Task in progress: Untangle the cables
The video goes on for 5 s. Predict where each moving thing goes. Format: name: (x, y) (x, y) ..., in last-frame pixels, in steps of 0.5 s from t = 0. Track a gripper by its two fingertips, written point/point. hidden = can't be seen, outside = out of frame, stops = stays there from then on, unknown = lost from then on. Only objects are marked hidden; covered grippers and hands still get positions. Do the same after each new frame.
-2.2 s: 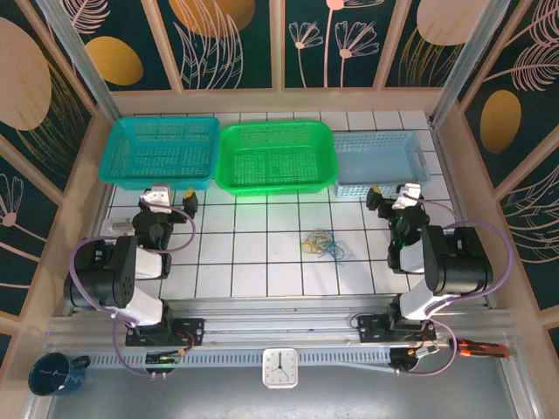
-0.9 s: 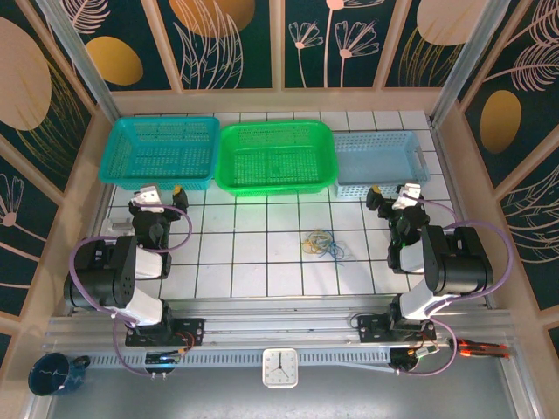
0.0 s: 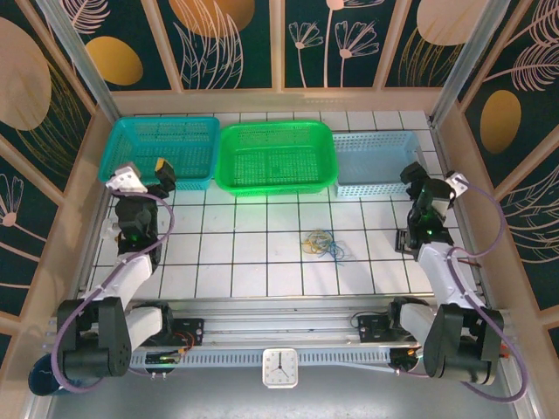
blue cable: (332, 250) (332, 250) (332, 250) (319, 245) (299, 237) (299, 237) (299, 237) (299, 237) (292, 233) (286, 228) (281, 223)
white cable: (321, 240) (321, 240) (321, 240) (307, 240) (286, 241) (286, 241) (286, 241) (286, 241) (284, 240) stops
white cable: (320, 240) (320, 240) (320, 240) (307, 241) (285, 242) (285, 242) (285, 242) (285, 242) (283, 241) stops
yellow cable: (314, 244) (314, 244) (314, 244) (303, 246) (286, 249) (286, 249) (286, 249) (286, 250) (285, 248) stops
robot's left gripper: (128, 171)/(159, 160) (169, 171)/(195, 163) (224, 201)/(249, 195) (220, 200)/(245, 192) (219, 205)/(244, 198) (258, 209)/(285, 209) (268, 216)/(297, 219) (265, 221)/(293, 224) (265, 221)/(293, 224) (256, 229)/(284, 232) (248, 229)/(277, 232)
robot's right gripper: (418, 167)/(437, 190) (350, 192)/(371, 203) (316, 228)/(338, 235) (284, 221)/(303, 229) (282, 202)/(301, 209) (322, 219)/(339, 228) (321, 234)/(329, 239) (315, 236)/(321, 240) (317, 236)/(317, 236) (297, 221)/(297, 221) (284, 212)/(284, 212)

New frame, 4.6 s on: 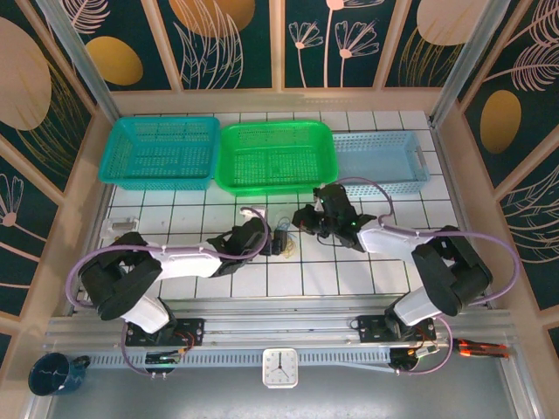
blue cable: (285, 227) (280, 222) (275, 217) (272, 209) (276, 192) (288, 169) (320, 137) (358, 103) (372, 105) (370, 133) (368, 160)
robot's left gripper: (252, 230)/(281, 234) (249, 228)/(278, 232) (248, 232)/(276, 236) (247, 234)/(275, 238) (247, 234)/(275, 237) (247, 235)/(274, 238) (245, 236)/(273, 239) (246, 233)/(275, 236) (254, 217)/(282, 219) stops
robot's right gripper: (293, 220)/(293, 220) (283, 212)/(283, 212) (278, 202)/(278, 202) (277, 175)/(277, 175) (290, 140)/(290, 140) (321, 86)/(321, 86) (369, 39)/(369, 39) (402, 16)/(402, 16) (414, 29)/(414, 29) (384, 95)/(384, 95) (383, 130)/(383, 130)

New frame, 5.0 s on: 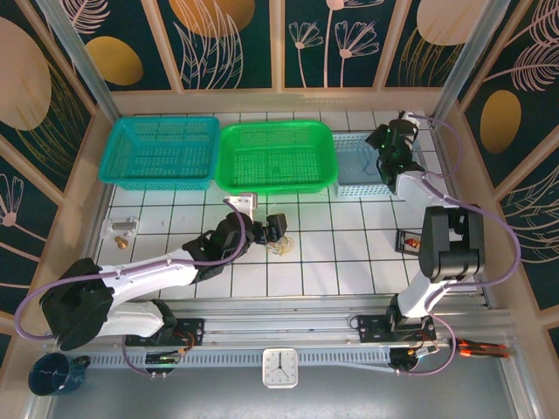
white cable: (273, 233) (273, 233) (273, 233) (273, 233) (273, 233) (273, 233) (273, 233) (274, 232) (275, 224) (273, 218) (270, 212)
white cable: (274, 236) (274, 236) (274, 236) (274, 236) (274, 236) (274, 236) (274, 236) (274, 234) (274, 228) (273, 223) (270, 221)
yellow cable: (279, 244) (279, 244) (279, 244) (279, 244) (279, 244) (279, 244) (279, 244) (279, 242) (278, 237) (277, 233) (274, 230)
robot's left gripper: (253, 213)/(281, 215) (254, 214)/(282, 216) (252, 220)/(280, 220) (223, 222)/(248, 214) (217, 219)/(242, 211) (228, 221)/(254, 216) (231, 224)/(257, 219) (231, 225)/(257, 220) (233, 227)/(259, 224) (247, 220)/(273, 220) (248, 217)/(275, 217)
robot's right gripper: (383, 129)/(383, 129) (386, 134)/(400, 147) (354, 136)/(370, 146) (302, 189)/(318, 192) (297, 140)/(315, 141) (280, 181)/(295, 182) (271, 204)/(285, 204) (272, 205)/(278, 205) (273, 193)/(273, 193) (269, 185)/(269, 185) (267, 183)/(267, 183)

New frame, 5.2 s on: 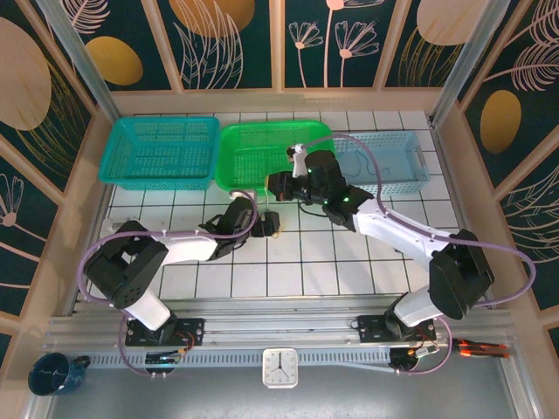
white cable: (269, 210) (268, 193) (271, 178) (287, 154) (312, 137) (298, 122) (281, 143) (275, 156) stops
robot's left gripper: (249, 218)/(274, 217) (253, 225)/(269, 225) (253, 225)/(268, 225) (254, 226)/(268, 225) (255, 227)/(269, 226) (251, 222)/(272, 221) (238, 222)/(262, 219) (233, 227)/(258, 222) stops
robot's right gripper: (267, 181)/(267, 181) (269, 149)/(269, 149) (281, 121)/(281, 121) (312, 68)/(313, 68) (333, 38)/(333, 38) (317, 48)/(317, 48) (294, 99)/(295, 99) (284, 116)/(296, 119) (289, 121)/(301, 122) (282, 174)/(294, 174) (286, 202)/(297, 204)

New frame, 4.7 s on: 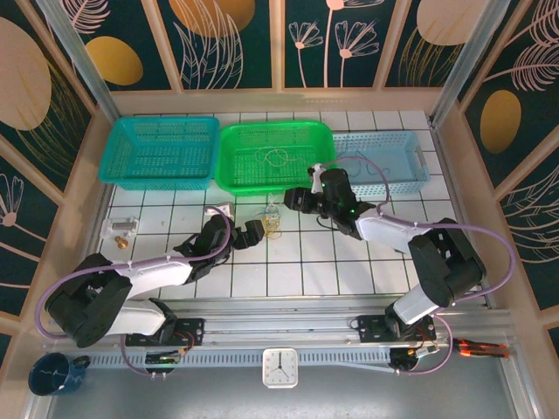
white cable: (272, 212) (272, 212) (272, 212) (273, 212) (274, 217) (272, 219) (266, 212) (264, 192) (274, 168) (292, 145) (290, 147)
yellow cable: (271, 227) (271, 227) (271, 227) (271, 227) (271, 231) (269, 233) (264, 234) (260, 234) (259, 234) (259, 232) (265, 237)
robot's left gripper: (233, 230)/(259, 225) (234, 229)/(259, 224) (234, 229)/(259, 224) (234, 229)/(259, 224) (236, 230)/(261, 226) (248, 226)/(272, 227) (256, 219)/(278, 220) (256, 229)/(271, 229) stops
robot's right gripper: (285, 196)/(297, 197) (286, 205)/(296, 207) (285, 203)/(293, 204) (287, 202)/(287, 202) (282, 204)/(282, 204) (272, 198)/(272, 198) (269, 198)/(269, 198) (271, 162)/(272, 162) (291, 112)/(291, 112) (338, 57)/(338, 57) (337, 48)/(337, 48)

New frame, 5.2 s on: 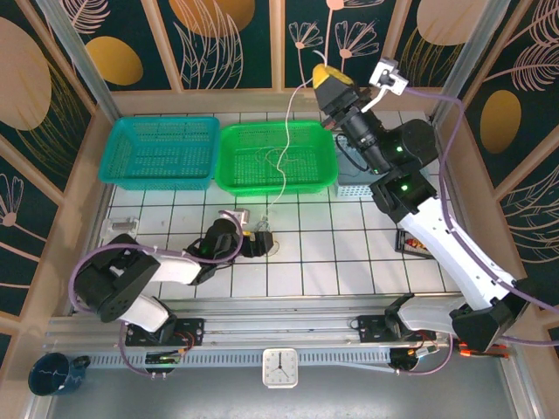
white cable: (285, 154) (281, 159) (277, 156) (276, 139) (286, 125) (296, 124) (354, 97) (314, 118) (297, 89) (291, 116) (274, 143)
robot's left gripper: (251, 234)/(271, 236) (245, 230)/(269, 235) (256, 209)/(279, 214) (262, 220)/(270, 222) (254, 232)/(262, 233) (253, 232)/(262, 233) (253, 232)/(264, 234) (250, 226)/(273, 229) (242, 221)/(265, 222) (228, 217)/(251, 215) (230, 221)/(253, 218)
robot's right gripper: (319, 68)/(319, 68) (304, 82)/(304, 82) (293, 89)/(293, 89) (303, 45)/(303, 45) outside outside outside outside outside (294, 67)/(294, 67) (269, 97)/(269, 97)

